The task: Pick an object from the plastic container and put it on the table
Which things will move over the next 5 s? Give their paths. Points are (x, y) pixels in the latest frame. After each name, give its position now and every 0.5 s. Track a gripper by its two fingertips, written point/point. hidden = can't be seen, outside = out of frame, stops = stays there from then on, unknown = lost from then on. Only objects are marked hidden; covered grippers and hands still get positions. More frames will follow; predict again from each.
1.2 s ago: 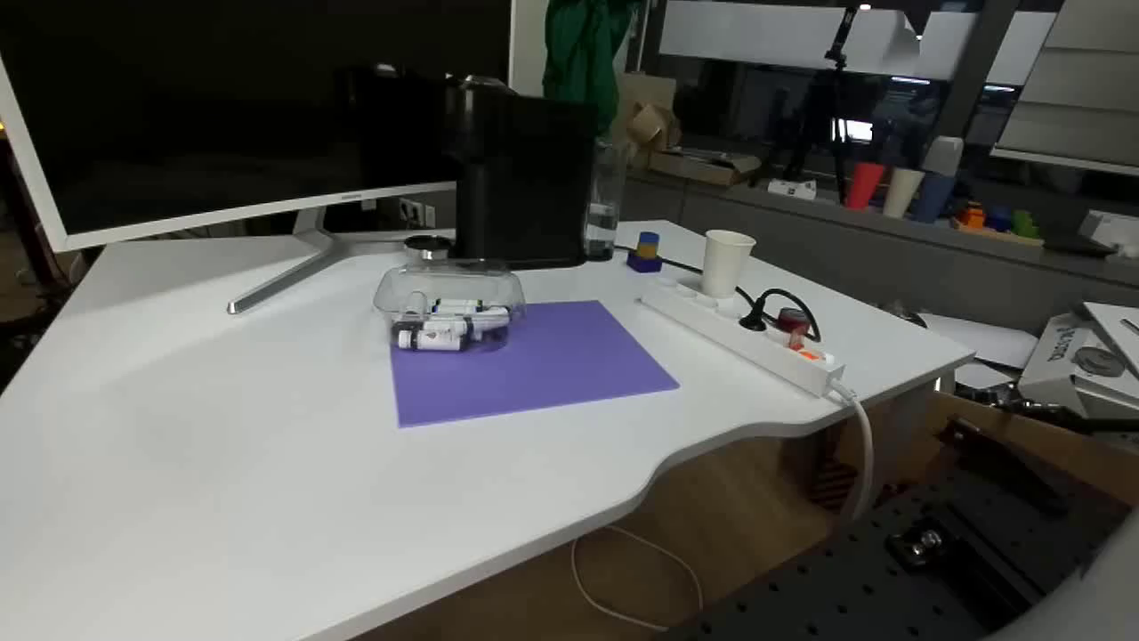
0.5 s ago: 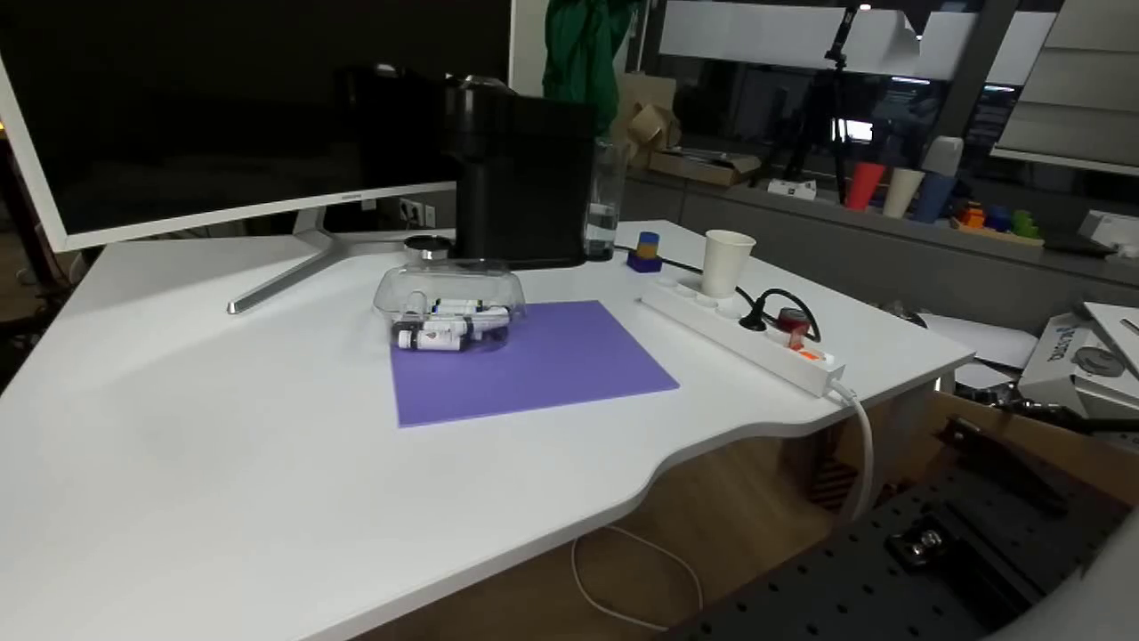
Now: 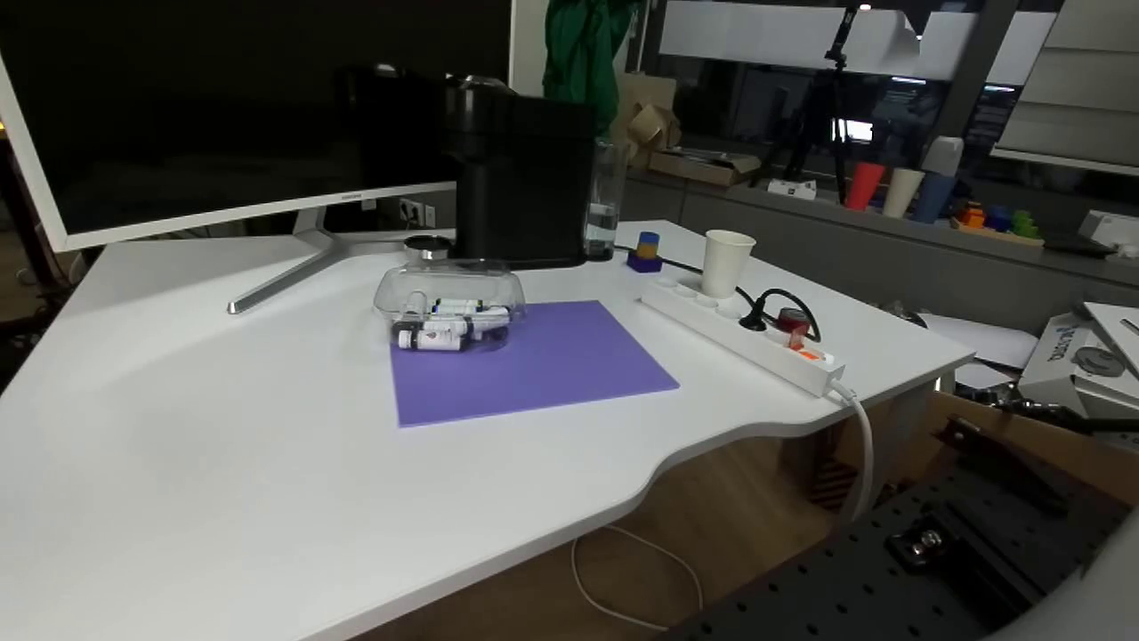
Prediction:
black two-finger gripper: outside outside outside (497, 121)/(596, 126) (452, 176)/(538, 177) (407, 231)/(480, 229) (393, 256)/(462, 251) (399, 281)/(469, 273) (407, 298)/(472, 288) (404, 306)/(458, 298) (404, 311)/(447, 304)

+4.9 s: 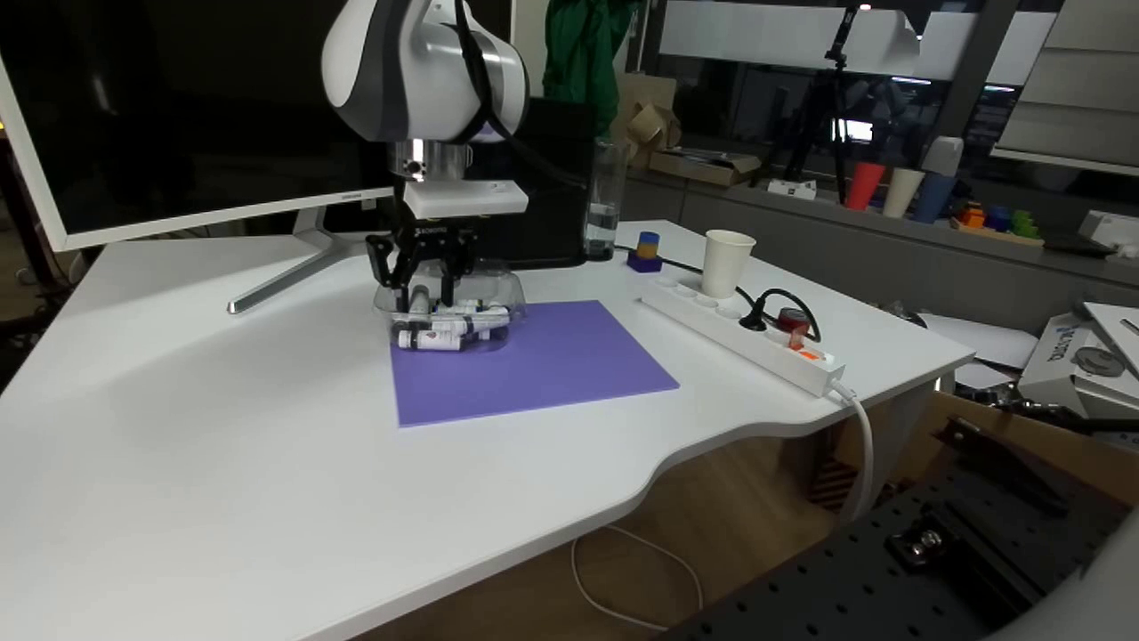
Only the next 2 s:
small white bottle with dark base: (420, 304) (432, 289) (445, 274) (512, 298) (569, 319)
black two-finger gripper: (402, 313)/(447, 306) (415, 293)/(449, 287) (427, 272)/(452, 267) (494, 296)/(519, 289) (552, 317)/(577, 308)

